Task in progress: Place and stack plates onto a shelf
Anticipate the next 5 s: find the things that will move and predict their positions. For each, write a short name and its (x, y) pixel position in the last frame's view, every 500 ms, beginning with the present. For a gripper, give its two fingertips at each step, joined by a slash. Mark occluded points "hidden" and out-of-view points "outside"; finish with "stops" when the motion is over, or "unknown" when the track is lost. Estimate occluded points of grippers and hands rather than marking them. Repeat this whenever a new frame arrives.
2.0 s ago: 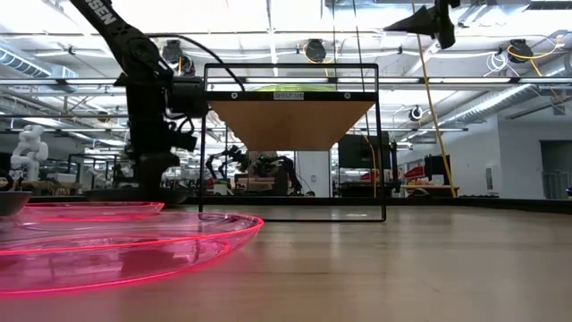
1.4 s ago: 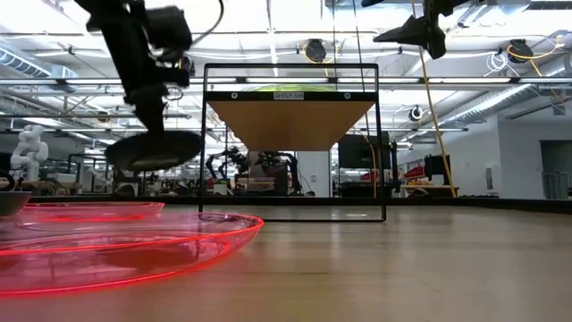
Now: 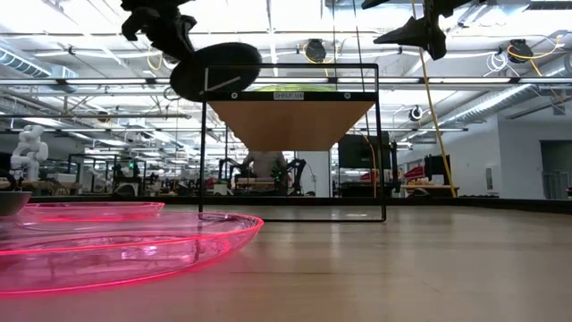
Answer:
black plate: (215, 72) (248, 47) (271, 55) (284, 76) (288, 86) (291, 88) hidden hidden hidden hidden hidden
robot's left gripper: (200, 66)/(200, 66) (234, 37)/(234, 37) (262, 55)/(262, 56) (265, 75)/(265, 75) (267, 87)/(267, 87) (270, 89)/(269, 90) (270, 93)/(268, 94) (271, 99)/(270, 100) (273, 97)/(268, 98) (257, 67)/(258, 63) (229, 43)/(232, 27)

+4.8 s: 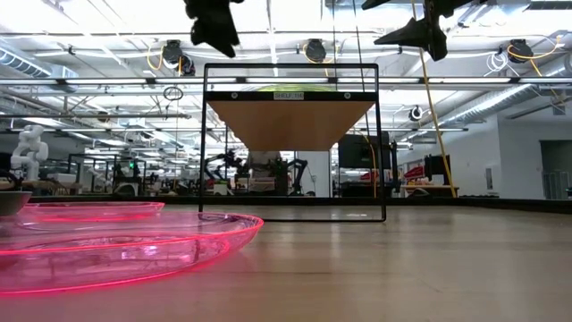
translucent pink plate: (107, 249) (107, 249) (107, 249) (107, 249) (107, 249) (107, 249) (105, 247) (97, 239) (88, 232) (113, 145) (139, 59)
robot's left gripper: (234, 56)/(237, 44) (226, 25)/(228, 7) (215, 0)/outside outside outside outside outside outside outside outside outside
robot's right gripper: (364, 9)/(374, 42) outside/(380, 24) outside/(408, 36) outside/(380, 51) (309, 21)/(346, 74) (284, 111)/(327, 163) (265, 181)/(308, 234) (212, 194)/(255, 246) (245, 237)/(249, 241) (272, 220)/(272, 221) (280, 97)/(280, 97)

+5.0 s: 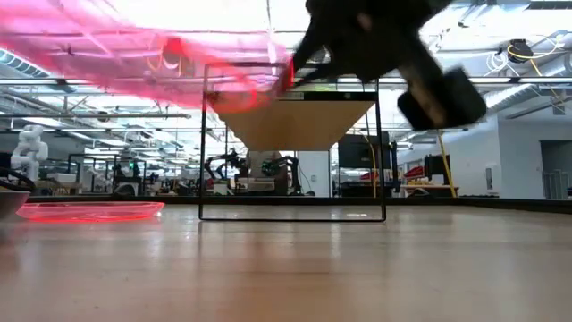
translucent pink plate: (139, 59) (254, 21) (316, 0) (310, 9) (298, 31) (293, 51) (292, 68) (292, 85) (292, 89) (293, 90) (298, 92)
robot's left gripper: outside outside outside (208, 3)/outside (183, 22)/(187, 10) (183, 28)/(187, 17) stops
robot's right gripper: (280, 97)/(280, 97) (356, 5)/(356, 5) outside (352, 21)/(352, 21) (343, 41)/(343, 41) (328, 69)/(328, 69) (335, 86)/(335, 86) (337, 102)/(337, 102) (334, 102)/(334, 102) (334, 102)/(340, 107) (342, 84)/(354, 95)

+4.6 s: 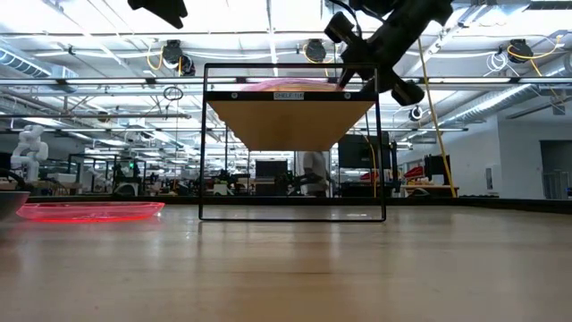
robot's left gripper: (183, 28)/(187, 17) (184, 28)/(188, 17) (184, 29)/(188, 17) (183, 29)/(189, 17) (183, 29)/(188, 17) (171, 54)/(177, 43) (95, 113)/(99, 96) (8, 130)/outside outside outside outside
robot's right gripper: (336, 100)/(345, 108) (343, 82)/(354, 93) (357, 100)/(362, 104) (356, 112)/(356, 112) (352, 109)/(352, 109) (363, 93)/(363, 93) (364, 84)/(364, 84) (365, 73)/(365, 73) (367, 63)/(367, 63) stops

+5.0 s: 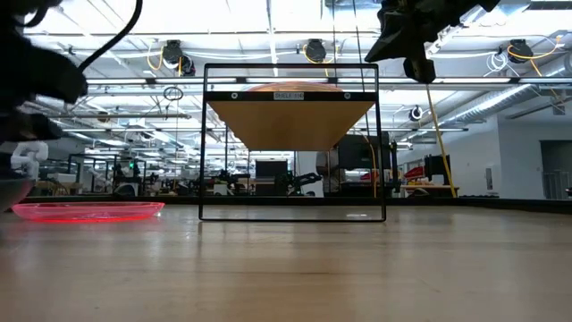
grey plate: (4, 194) (16, 95) (125, 0) (192, 0) (251, 11) (274, 25) (284, 36) (290, 63) (294, 87) (293, 93) hidden
robot's left gripper: outside outside (110, 11)/(110, 9) (204, 3)/(204, 2) (217, 33)/(217, 32) (242, 48)/(243, 48) (247, 36)/(248, 36) (259, 66)/(260, 66) (258, 90)/(258, 90) (257, 99)/(258, 99) (256, 100)/(258, 99)

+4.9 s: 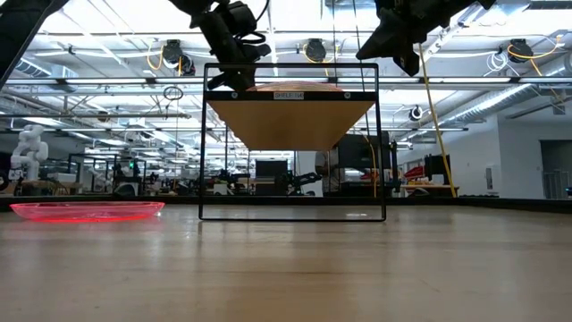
translucent pink plate: (88, 211) (88, 211) (88, 211) (88, 211) (88, 211) (88, 211) (88, 211) (88, 211) (88, 211) (100, 208) (110, 208)
robot's left gripper: (256, 100)/(258, 99) (254, 101)/(260, 98) (252, 101)/(260, 96) (239, 75)/(244, 69) (207, 51)/(210, 41) (151, 121)/(155, 110) (73, 191)/(86, 186) (87, 205)/(104, 201) (83, 217)/(98, 212) (87, 216)/(92, 214) (92, 215)/(93, 214)
robot's right gripper: (358, 59)/(358, 59) (358, 59)/(358, 59) (358, 59)/(358, 59) (358, 59)/(358, 59) (361, 58)/(361, 58) (366, 41)/(366, 41) (370, 32)/(370, 32) stops

